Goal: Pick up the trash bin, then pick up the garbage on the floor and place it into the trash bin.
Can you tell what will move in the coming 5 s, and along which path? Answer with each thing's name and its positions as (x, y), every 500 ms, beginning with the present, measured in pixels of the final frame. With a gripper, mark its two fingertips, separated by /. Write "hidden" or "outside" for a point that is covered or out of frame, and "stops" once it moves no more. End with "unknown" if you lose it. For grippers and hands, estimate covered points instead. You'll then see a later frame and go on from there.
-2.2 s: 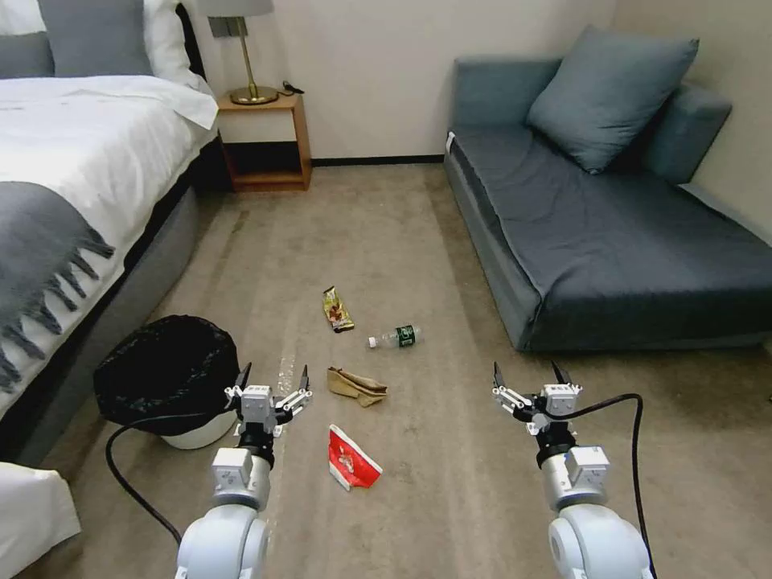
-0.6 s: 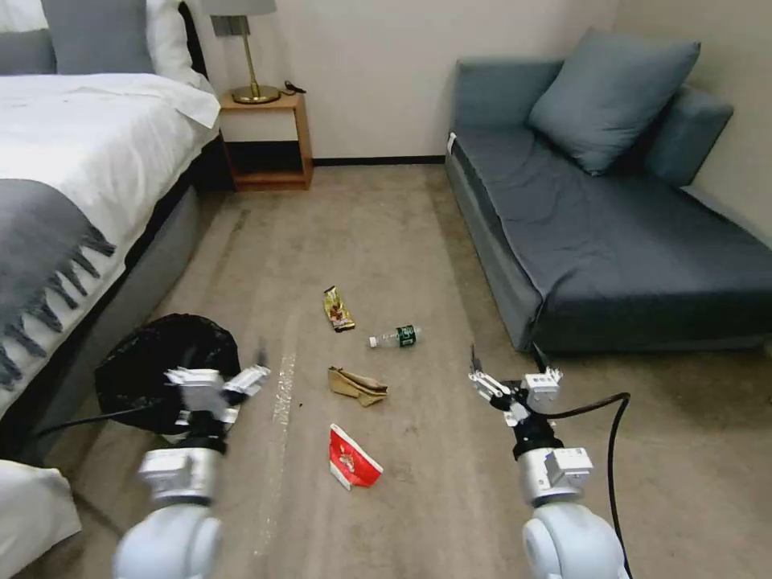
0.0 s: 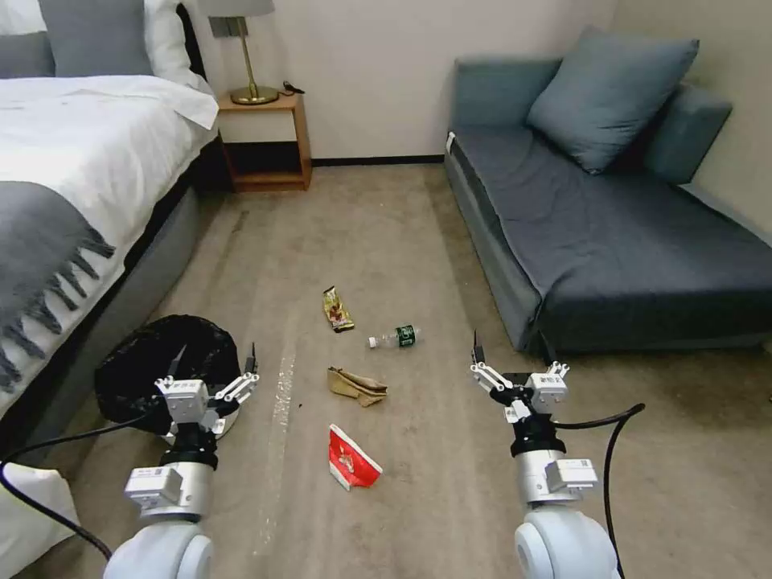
white trash bin with black liner: (168, 381) (168, 381) (168, 381) (168, 381) (169, 381) (170, 381) (179, 381) (188, 384) (184, 412) (180, 440) (177, 463)
robot's left gripper: (189, 348)/(253, 346) (149, 341)/(207, 335) (70, 362)/(129, 352) (62, 341)/(116, 328) (97, 359)/(148, 351) (114, 370)/(149, 363) (124, 372)/(132, 370) (139, 359)/(141, 359) (117, 385)/(119, 385) (107, 432)/(109, 432) (112, 440)/(114, 440)
robot's right gripper: (541, 334)/(478, 334) (549, 344)/(488, 343) (549, 356)/(491, 354) (551, 362)/(492, 360) (566, 366)/(506, 361) (566, 369)/(506, 364) (564, 369)/(503, 364) (561, 368)/(500, 365) (546, 375)/(487, 375) (528, 376)/(472, 381) (509, 385)/(456, 395)

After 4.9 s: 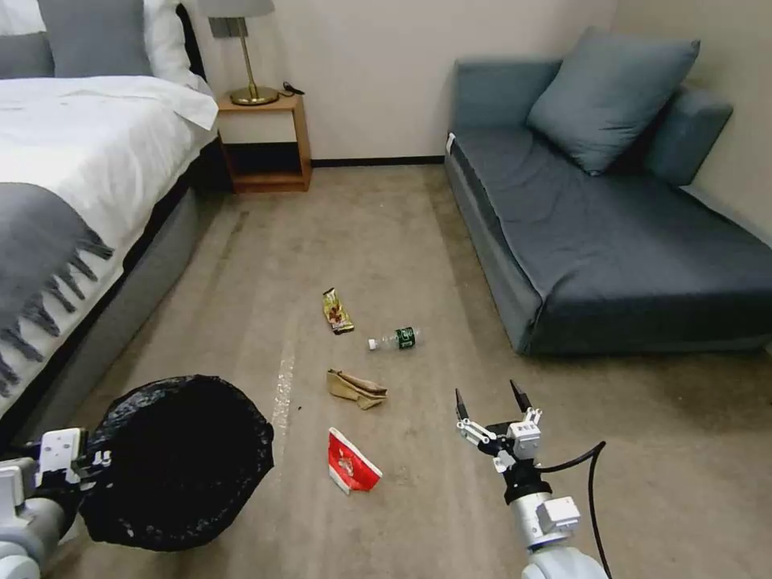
white trash bin with black liner: (177, 462) (175, 469) (173, 476) (174, 480) (188, 472) (195, 475) (197, 479) (206, 481) (214, 479) (212, 477) (202, 476)
red and white wrapper: (352, 462) (351, 475) (350, 488) (348, 498) (343, 499) (353, 479) (345, 404) (240, 423) (215, 443) (235, 492) (226, 492)
crumpled brown paper bag: (356, 388) (355, 397) (355, 407) (355, 414) stops
clear plastic bottle with green label: (394, 340) (395, 347) (395, 353) stops
yellow snack wrapper: (337, 311) (336, 317) (335, 323) stops
robot's left gripper: (111, 440)/(114, 439) (113, 444)/(116, 444) (125, 453)/(128, 453) (113, 453)/(115, 452) (128, 442)/(131, 442) (134, 449)/(136, 448) (135, 453)/(137, 453) (146, 453)/(148, 452) (155, 450)/(157, 450) (152, 450)/(154, 449) (144, 451)/(146, 450)
robot's right gripper: (513, 383)/(459, 392) (484, 401)/(433, 416) (400, 462)/(364, 494) (382, 488)/(352, 522) (360, 495)/(344, 511) (360, 485)/(360, 485) (350, 410)/(349, 411) (227, 441)/(226, 442) (232, 426)/(217, 440) (279, 401)/(236, 440) (401, 373)/(357, 404)

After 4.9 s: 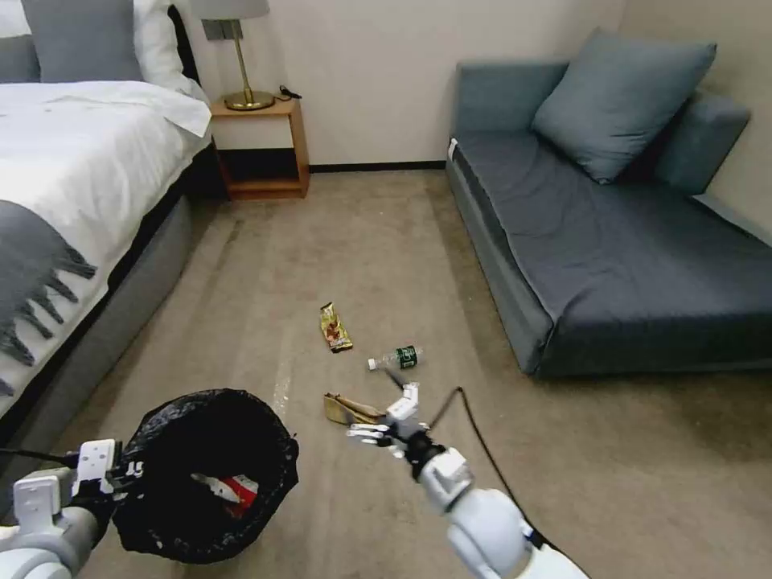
white trash bin with black liner: (205, 475) (191, 476) (179, 476) (168, 481) (167, 480) (171, 479) (175, 476) (182, 476) (189, 475) stops
red and white wrapper: (229, 492) (216, 493) (206, 494) (196, 499) (196, 498) (201, 496) (204, 493) (210, 493) (216, 493) stops
crumpled brown paper bag: (355, 414) (352, 426) (349, 466) (349, 479) (349, 479) (353, 470) (344, 451) (272, 443) (200, 435) (198, 449) (212, 469)
clear plastic bottle with green label: (396, 358) (396, 368) (396, 398) (397, 408) stops
yellow snack wrapper: (334, 328) (333, 335) (329, 360) (328, 369) stops
robot's left gripper: (145, 450)/(147, 450) (126, 455)/(129, 455) (116, 455)/(119, 454) (101, 464)/(104, 463) (99, 463)/(102, 463) (104, 463)/(107, 462) (110, 460)/(112, 460) (124, 460)/(126, 459) (126, 458)/(128, 457) stops
robot's right gripper: (386, 371)/(342, 402) (407, 393)/(366, 425) (390, 417)/(352, 452) (379, 459)/(351, 498) (382, 466)/(363, 497) (374, 478)/(368, 487) (368, 440)/(368, 440) (238, 416)/(238, 416) (204, 439)/(184, 457) (243, 428)/(198, 476) (331, 386)/(289, 422)

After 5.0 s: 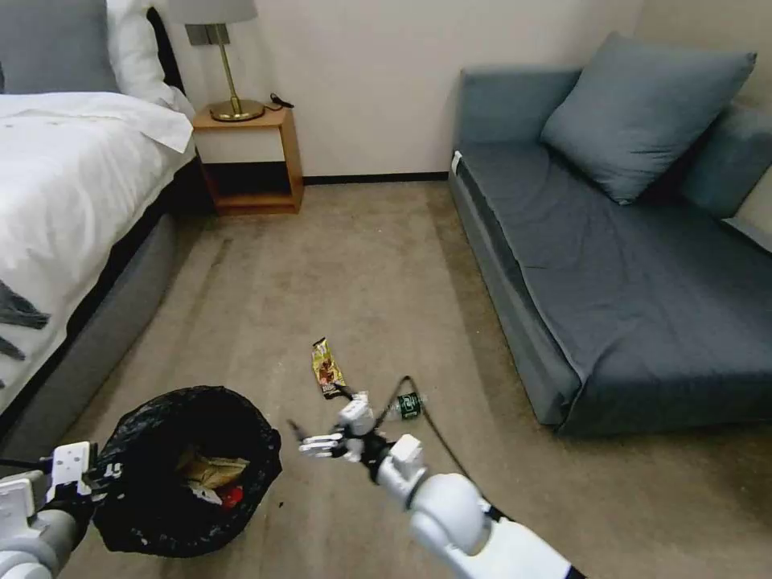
white trash bin with black liner: (188, 472) (189, 472) (185, 468) (179, 471) (175, 474) (171, 473) (176, 474) (176, 473) (175, 471) (171, 470) (158, 470)
red and white wrapper: (217, 492) (220, 493) (214, 489) (210, 493) (206, 496) (204, 493) (207, 496) (208, 494) (209, 493) (205, 493) (193, 492)
crumpled brown paper bag: (212, 469) (215, 470) (209, 467) (205, 471) (201, 473) (198, 470) (201, 473) (202, 472) (203, 471) (201, 470) (191, 467)
clear plastic bottle with green label: (397, 408) (396, 419) (398, 478) (398, 483) (398, 485) (397, 484) (353, 419) (291, 428) (229, 438) (179, 457) (149, 482)
yellow snack wrapper: (328, 369) (326, 378) (320, 425) (318, 429) stops
robot's left gripper: (123, 453)/(125, 452) (127, 453)/(129, 452) (120, 451)/(123, 451) (114, 456)/(116, 455) (109, 459)/(112, 458) (105, 458)/(108, 457) (110, 459)/(113, 458) (109, 460)/(111, 459) (107, 455)/(110, 454) (113, 453)/(116, 453) (93, 457)/(95, 457)
robot's right gripper: (331, 386)/(289, 422) (373, 406)/(335, 439) (375, 421)/(341, 458) (418, 459)/(405, 508) (404, 468)/(397, 504) (402, 478)/(400, 490) (366, 422)/(362, 430) (230, 389)/(221, 398) (193, 412)/(174, 430) (226, 404)/(182, 450) (341, 381)/(300, 421)

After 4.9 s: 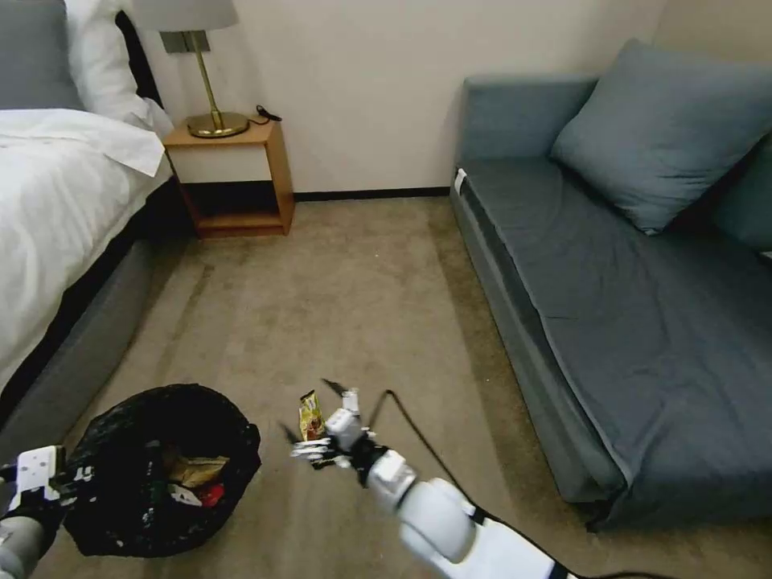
white trash bin with black liner: (163, 470) (141, 467) (142, 462) (142, 458) (135, 460) (134, 463) (130, 463) (130, 463) (129, 462) (141, 460) (150, 456)
red and white wrapper: (197, 493) (181, 487) (180, 483) (180, 480) (175, 481) (174, 485) (170, 485) (170, 484) (170, 484) (181, 481) (192, 478)
crumpled brown paper bag: (194, 468) (179, 463) (177, 458) (176, 455) (171, 456) (170, 460) (166, 458) (166, 458) (166, 457) (178, 456) (188, 454)
clear plastic bottle with green label: (152, 482) (135, 480) (135, 475) (135, 472) (127, 472) (125, 475) (122, 475) (122, 475) (122, 475) (134, 472) (145, 469)
yellow snack wrapper: (317, 431) (317, 431) (312, 471) (309, 497) (309, 498) (309, 498) (310, 498) (322, 474) (334, 450) (259, 385) (181, 380)
robot's left gripper: (95, 456)/(97, 456) (73, 458)/(75, 457) (76, 450)/(79, 450) (73, 449)/(75, 448) (65, 449)/(67, 448) (63, 452)/(65, 451) (59, 453)/(61, 452) (62, 454)/(64, 453) (57, 454)/(60, 453) (73, 450)/(75, 449) (85, 448)/(87, 447)
robot's right gripper: (327, 381)/(285, 423) (370, 398)/(330, 437) (367, 407)/(328, 447) (352, 433)/(314, 474) (333, 463)/(300, 504) (321, 456)/(288, 491) (321, 463)/(299, 489) (316, 475)/(309, 482) (329, 444)/(329, 444) (296, 353)/(296, 353) (164, 367)/(164, 367)

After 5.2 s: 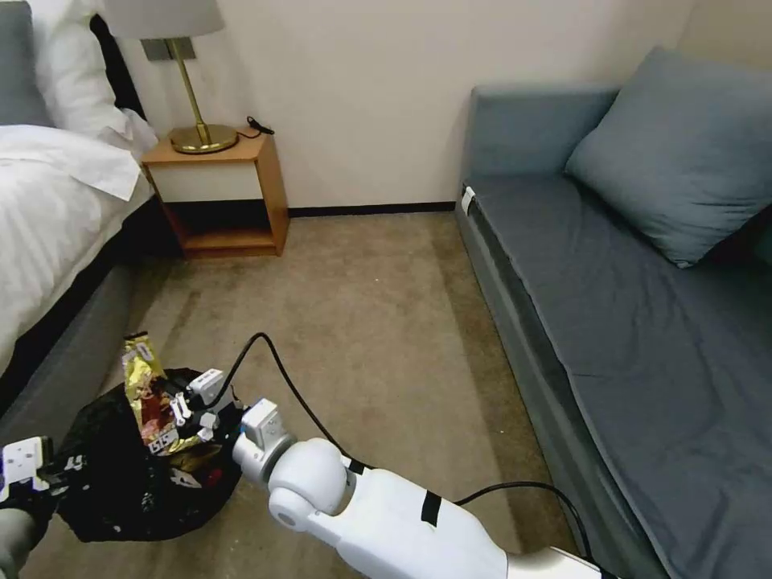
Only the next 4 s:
white trash bin with black liner: (152, 455) (156, 454) (159, 451) (163, 450) (148, 460) (137, 461) (128, 459) stops
clear plastic bottle with green label: (148, 468) (149, 466) (155, 463) (163, 461) (151, 473) hidden hidden hidden hidden
yellow snack wrapper: (156, 397) (167, 454) (176, 463) (183, 461) (169, 470) (162, 467) (158, 460) stops
robot's left gripper: (88, 445)/(90, 444) (88, 444)/(90, 444) (91, 449)/(93, 448) (100, 447)/(102, 446) (83, 463)/(85, 461) (74, 473)/(76, 471) (41, 475)/(76, 451) (76, 407)/(143, 388) (155, 415)/(225, 412)
robot's right gripper: (165, 378)/(162, 380) (207, 364)/(169, 388) (381, 323)/(334, 346) (514, 360)/(460, 371) (530, 374)/(475, 382) stops

